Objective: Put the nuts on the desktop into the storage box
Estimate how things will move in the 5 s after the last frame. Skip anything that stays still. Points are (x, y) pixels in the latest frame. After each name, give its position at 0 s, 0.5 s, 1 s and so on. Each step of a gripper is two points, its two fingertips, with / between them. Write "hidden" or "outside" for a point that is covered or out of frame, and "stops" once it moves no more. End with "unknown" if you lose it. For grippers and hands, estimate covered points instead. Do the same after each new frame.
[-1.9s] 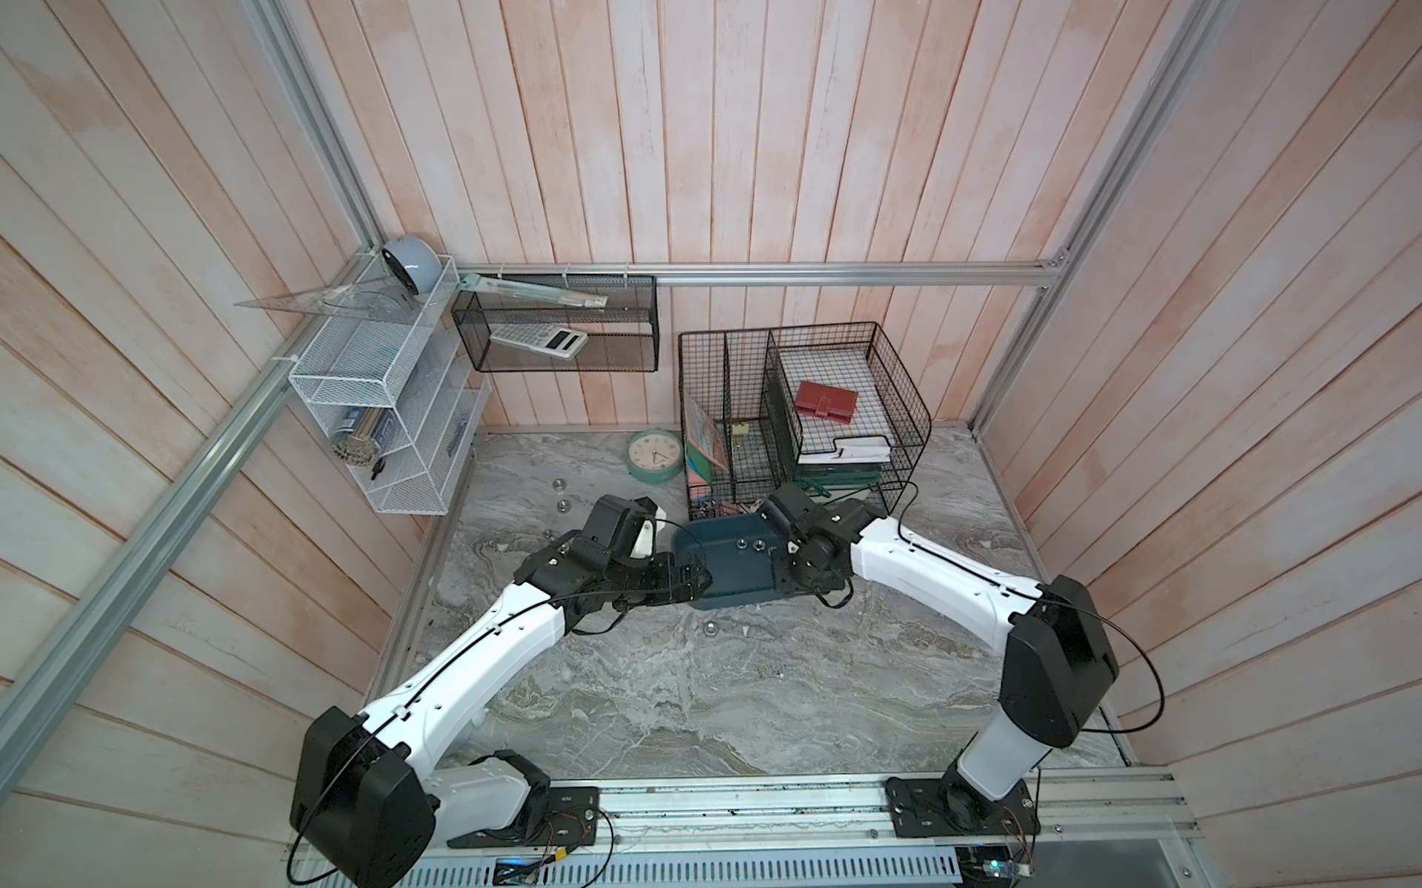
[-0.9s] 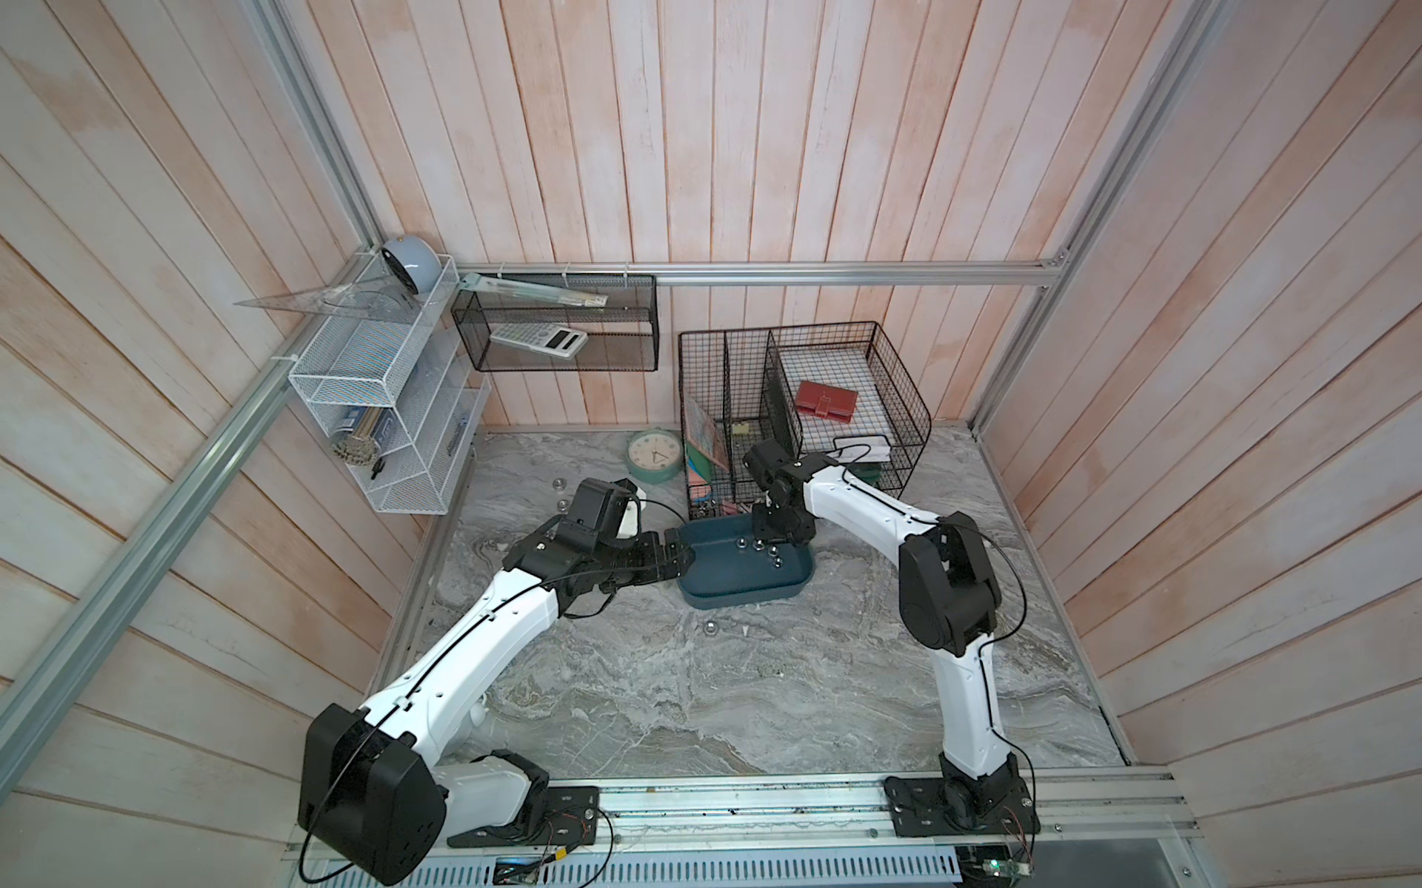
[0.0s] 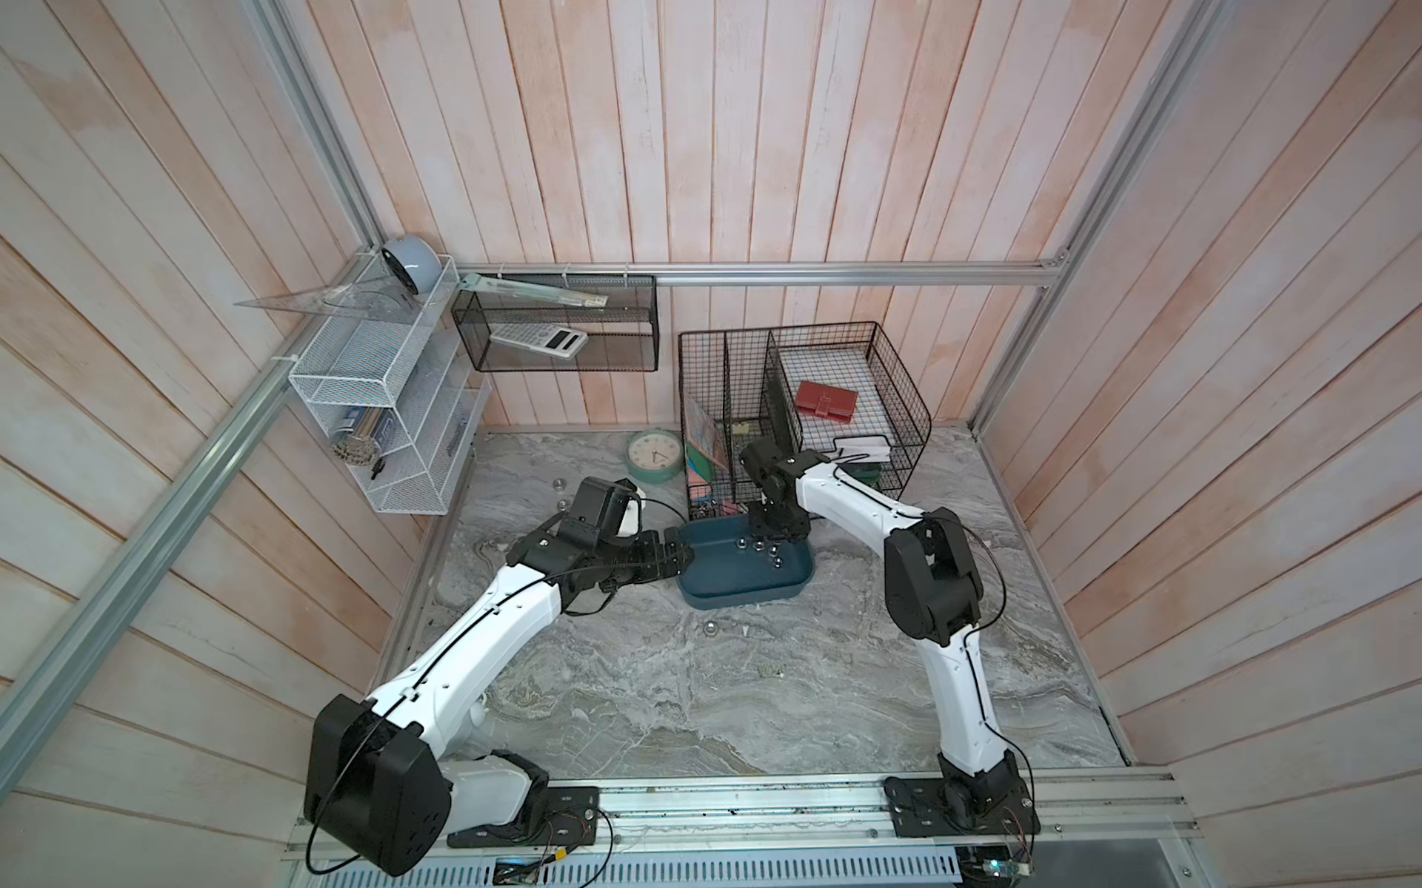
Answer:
robot's left gripper: (642, 569)/(693, 556) (638, 573)/(688, 560) (622, 596)/(673, 582) (605, 614)/(657, 599) (594, 629)/(646, 612) (593, 630)/(646, 612) (594, 631)/(647, 613) (611, 609)/(663, 592) (636, 573)/(687, 559) (637, 563)/(687, 549) (635, 561)/(684, 546)
robot's right gripper: (759, 537)/(786, 535) (749, 539)/(789, 534) (709, 584)/(761, 570) (685, 618)/(730, 601) (691, 636)/(720, 624) (698, 637)/(725, 627) (702, 633)/(716, 628) (725, 593)/(740, 589) (771, 557)/(786, 555) (774, 553)/(789, 551) (760, 552)/(774, 550)

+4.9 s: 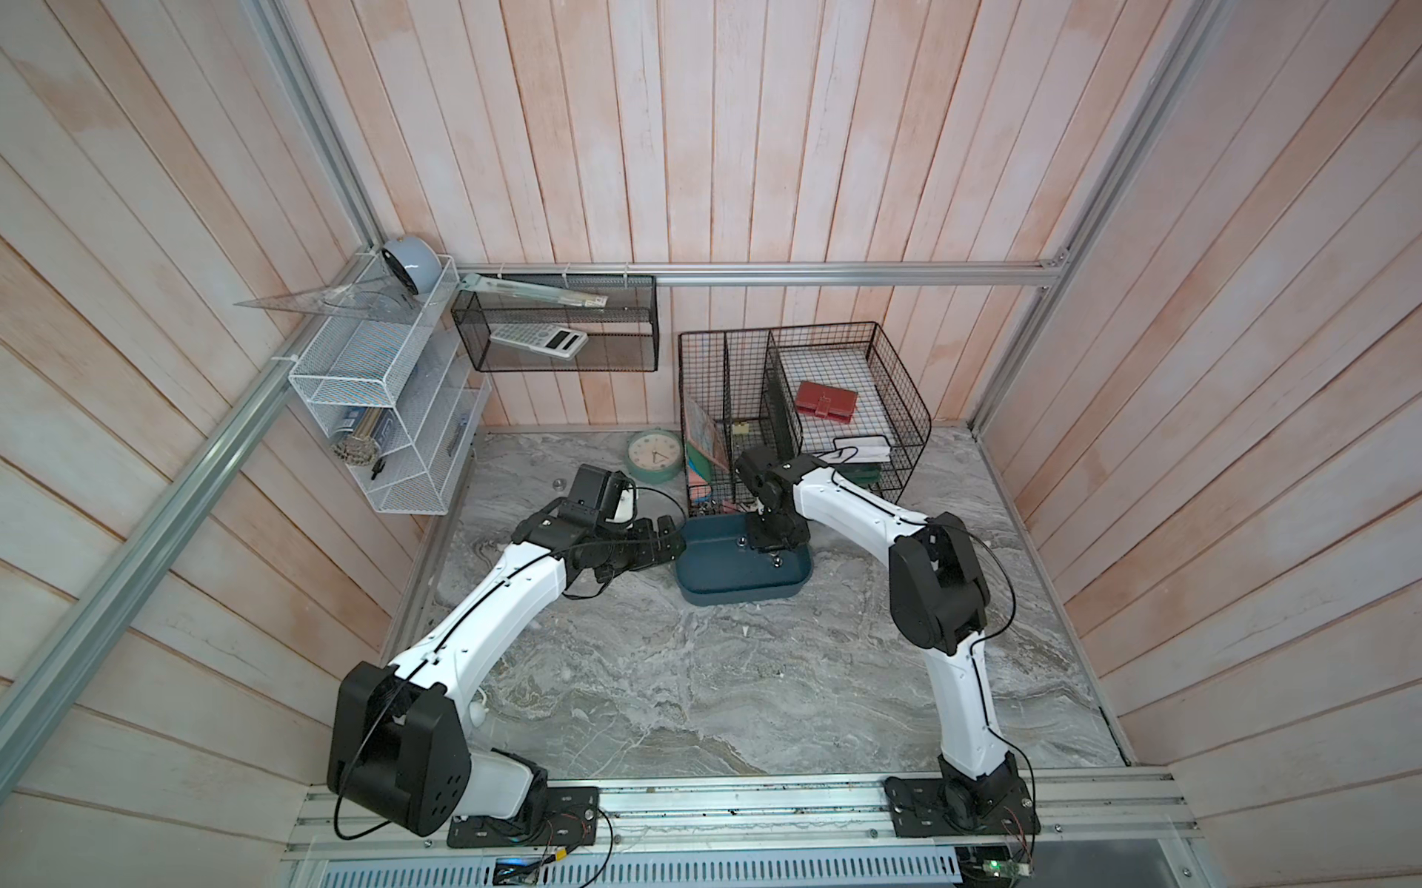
robot's left gripper: (635, 561)/(685, 546) (634, 561)/(684, 545) (634, 561)/(683, 545) (607, 548)/(656, 526) (554, 544)/(600, 514) (552, 549)/(580, 532) (565, 560)/(583, 550) (575, 563)/(588, 557) stops
robot's right gripper: (763, 549)/(777, 547) (750, 559)/(765, 557) (743, 557)/(773, 551) (737, 539)/(787, 531) (733, 543)/(780, 532) (705, 547)/(744, 531) stops

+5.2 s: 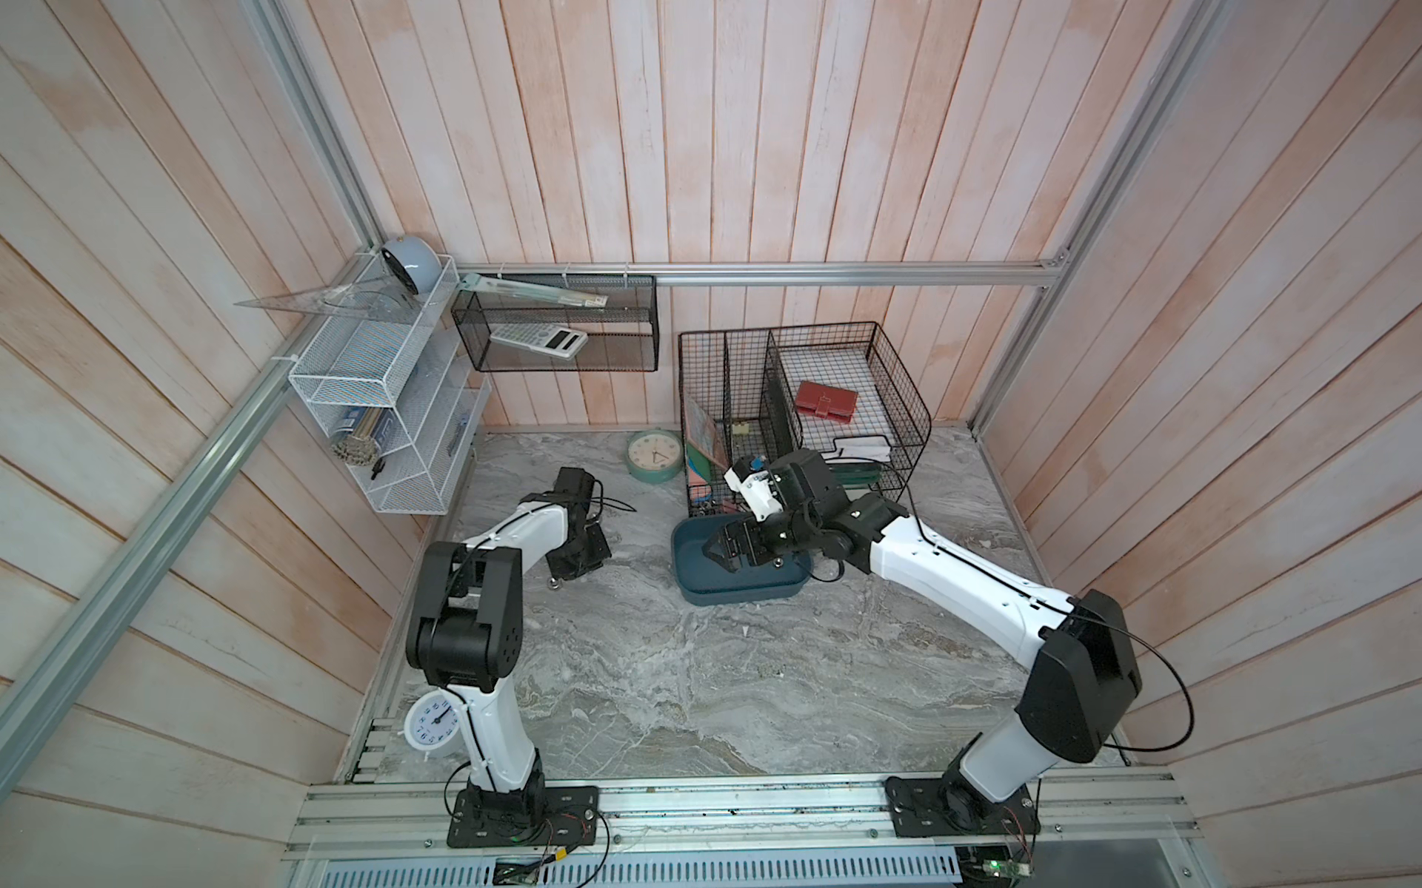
robot's left gripper: (586, 570)/(595, 566) (642, 532)/(652, 529) (705, 536)/(715, 534) (733, 550)/(743, 549) (732, 551)/(752, 549) (702, 531)/(730, 526) (618, 536)/(668, 516) (546, 569)/(596, 542) (527, 588)/(565, 564) (538, 592)/(562, 577) (545, 587)/(557, 579)
robot's right gripper: (703, 552)/(744, 536) (730, 570)/(773, 555) (765, 579)/(811, 568) (779, 579)/(827, 570) (784, 581)/(833, 572) (763, 569)/(811, 559) (716, 549)/(758, 535) (670, 550)/(708, 527) stops

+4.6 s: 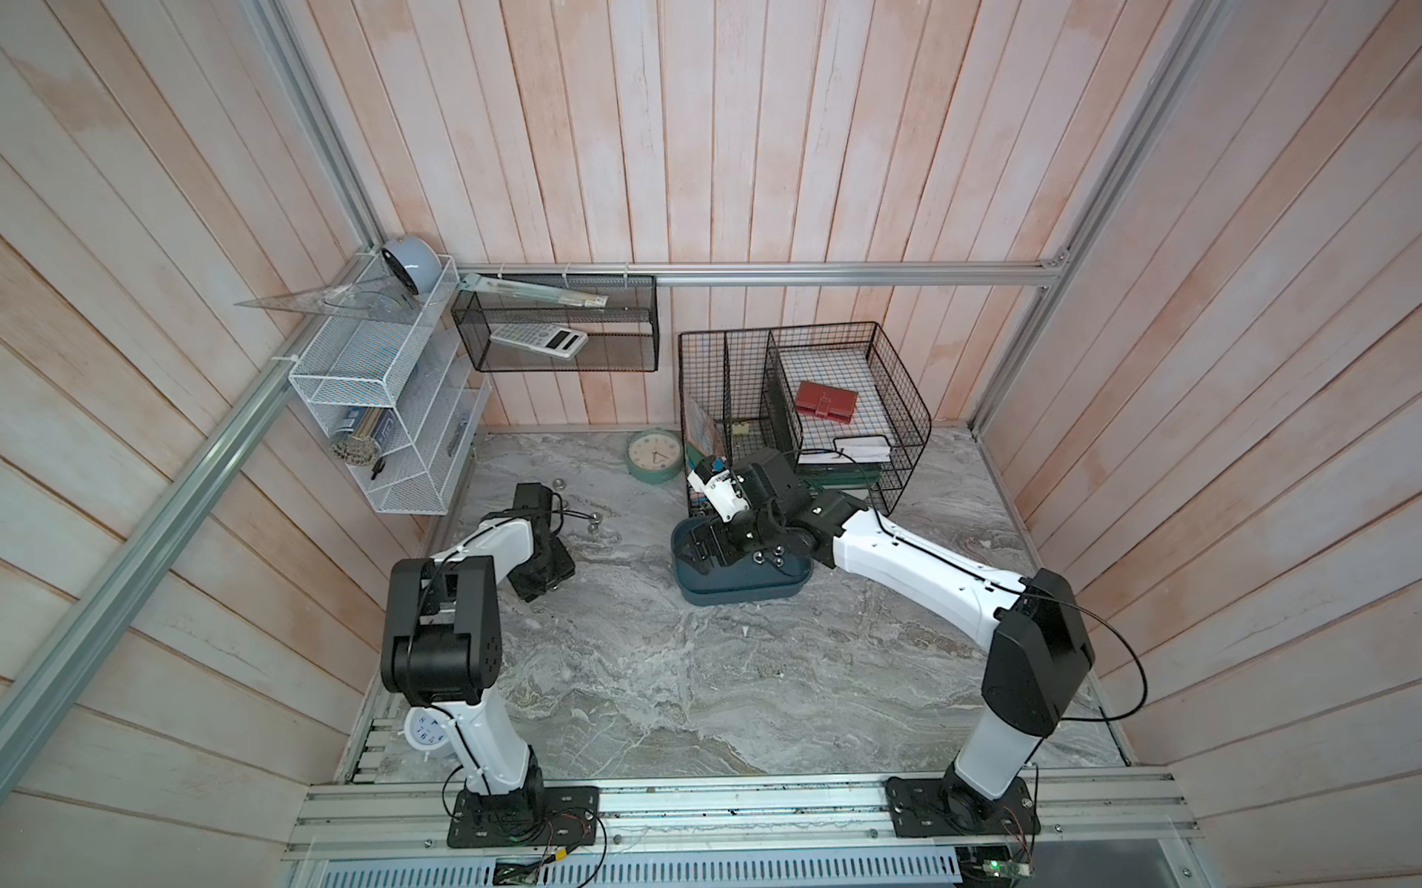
robot's left gripper: (539, 592)/(562, 577) (545, 587)/(557, 579) (569, 561)/(582, 555) (645, 512)/(659, 507) (710, 537)/(723, 534) (723, 546)/(736, 544) (717, 543)/(739, 540) (703, 531)/(752, 524) (670, 520)/(722, 508) (585, 536)/(636, 514) (536, 555)/(581, 529)
robot's right gripper: (675, 554)/(714, 530) (675, 553)/(714, 530) (685, 557)/(726, 534) (721, 566)/(766, 546) (754, 569)/(803, 552) (766, 570)/(816, 555) (766, 569)/(817, 555) (765, 570)/(816, 555) (746, 562)/(795, 546) (700, 552)/(744, 531) (689, 546)/(732, 522)

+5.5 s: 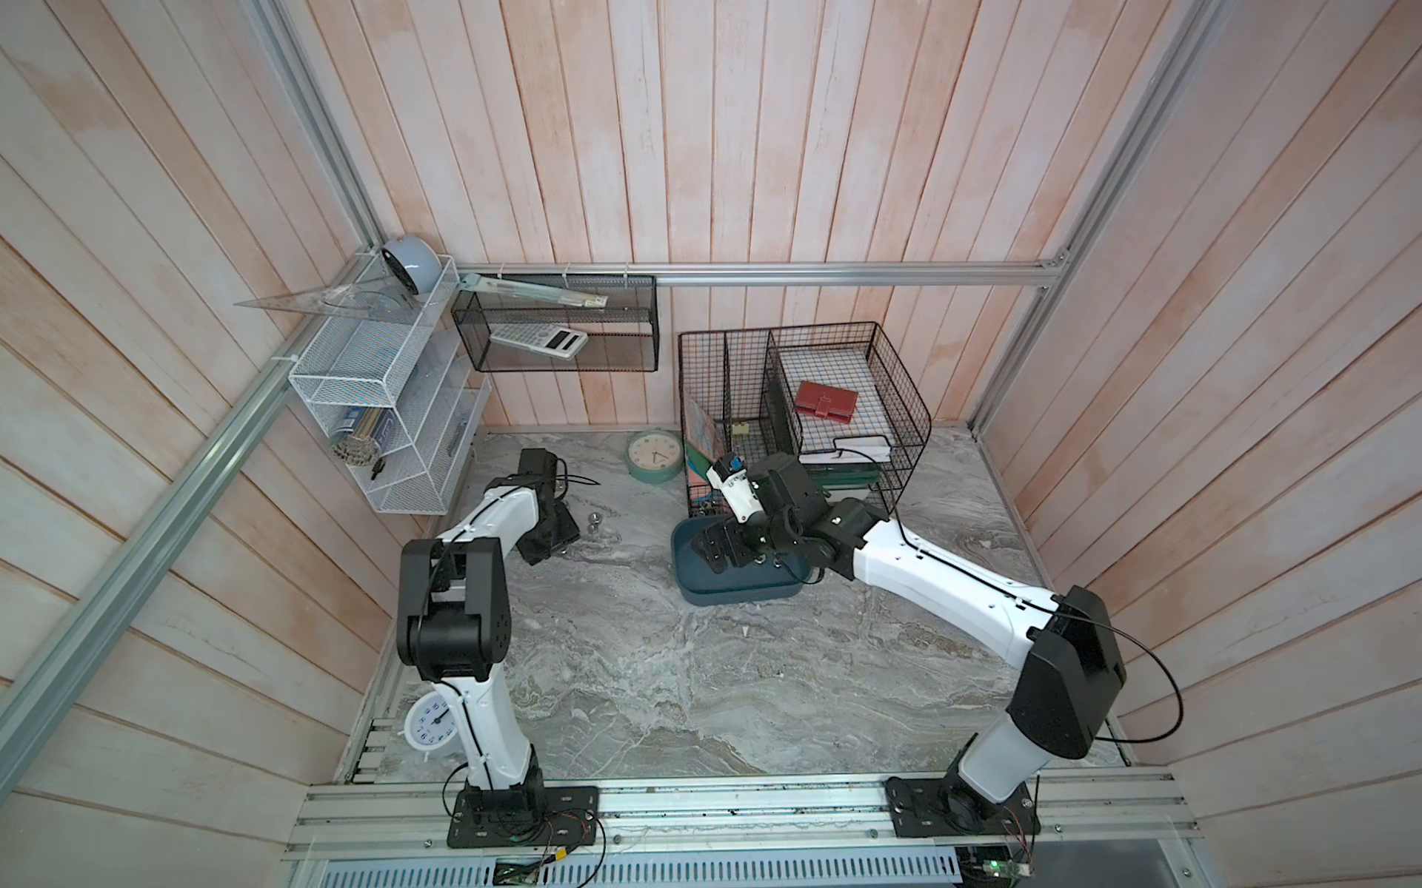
robot's left gripper: (543, 554)/(568, 540) (550, 555)/(572, 543) (557, 551)/(569, 544) (569, 543)/(582, 536) (628, 517)/(642, 513) (693, 528)/(707, 527) (714, 552)/(728, 551) (719, 556)/(733, 555) (705, 556)/(750, 552) (701, 537)/(752, 531) (629, 511)/(680, 494)
robot's right gripper: (692, 546)/(735, 522) (695, 546)/(739, 522) (698, 547)/(743, 523) (701, 547)/(746, 523) (727, 557)/(775, 536) (753, 562)/(804, 544) (764, 569)/(816, 553) (766, 571)/(819, 554) (767, 570)/(819, 554) (758, 566)/(809, 549) (705, 548)/(751, 526)

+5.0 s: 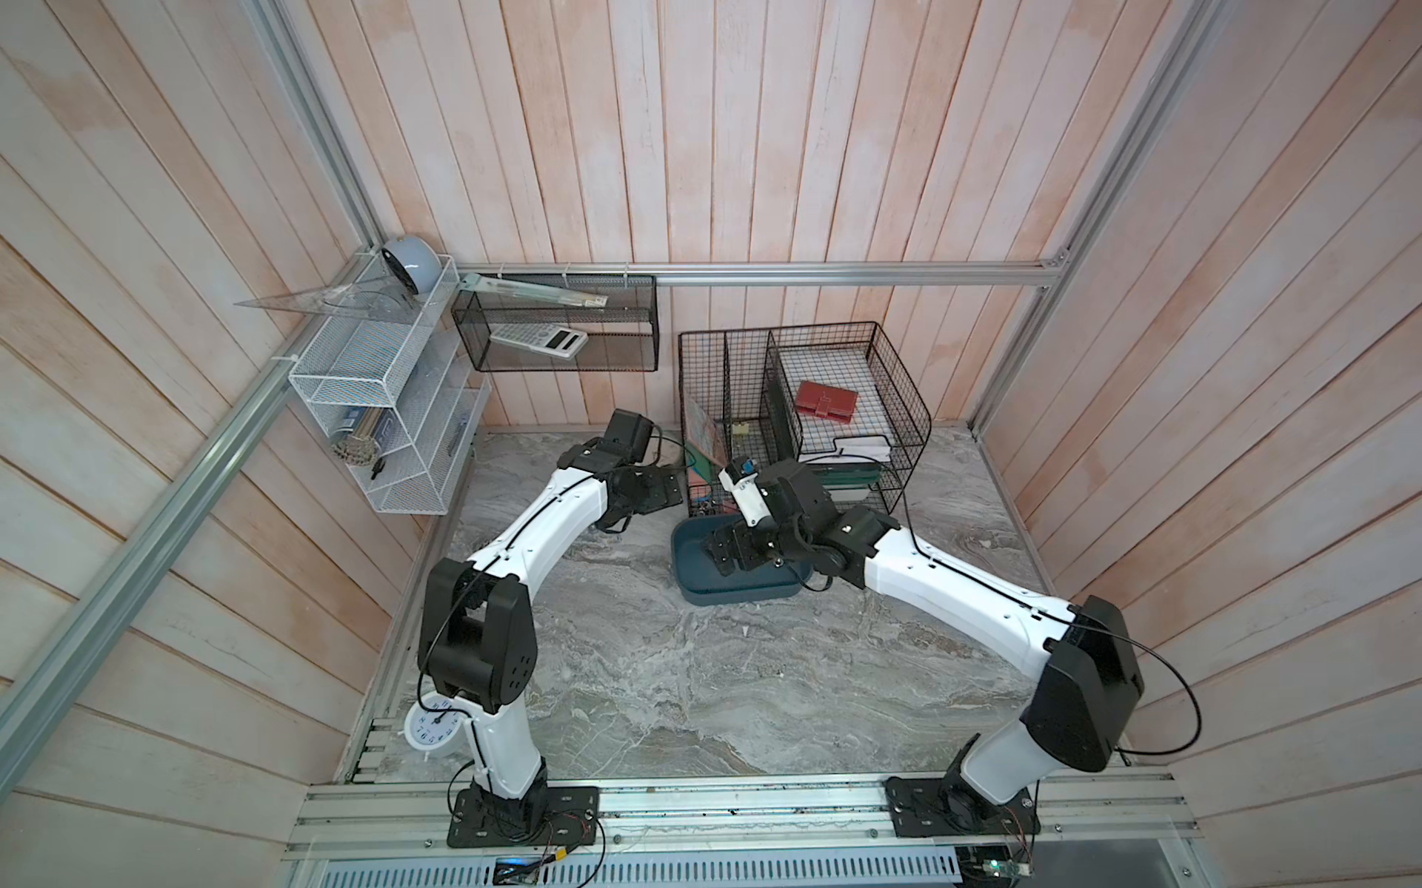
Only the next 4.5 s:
robot's left gripper: (623, 513)/(673, 496) (548, 535)/(595, 507) (528, 549)/(571, 520) (541, 545)/(561, 531) (547, 543)/(556, 536) (548, 540)/(555, 535) (556, 527)/(563, 522) (619, 521)/(627, 516) (687, 538)/(696, 535) (707, 550)/(716, 548)
robot's right gripper: (701, 547)/(746, 525) (665, 542)/(706, 516) (667, 543)/(708, 517) (668, 542)/(710, 516) (670, 542)/(712, 516) (671, 543)/(713, 518) (674, 547)/(717, 522) (694, 559)/(738, 534) (724, 571)/(771, 548) (735, 572)/(784, 550)

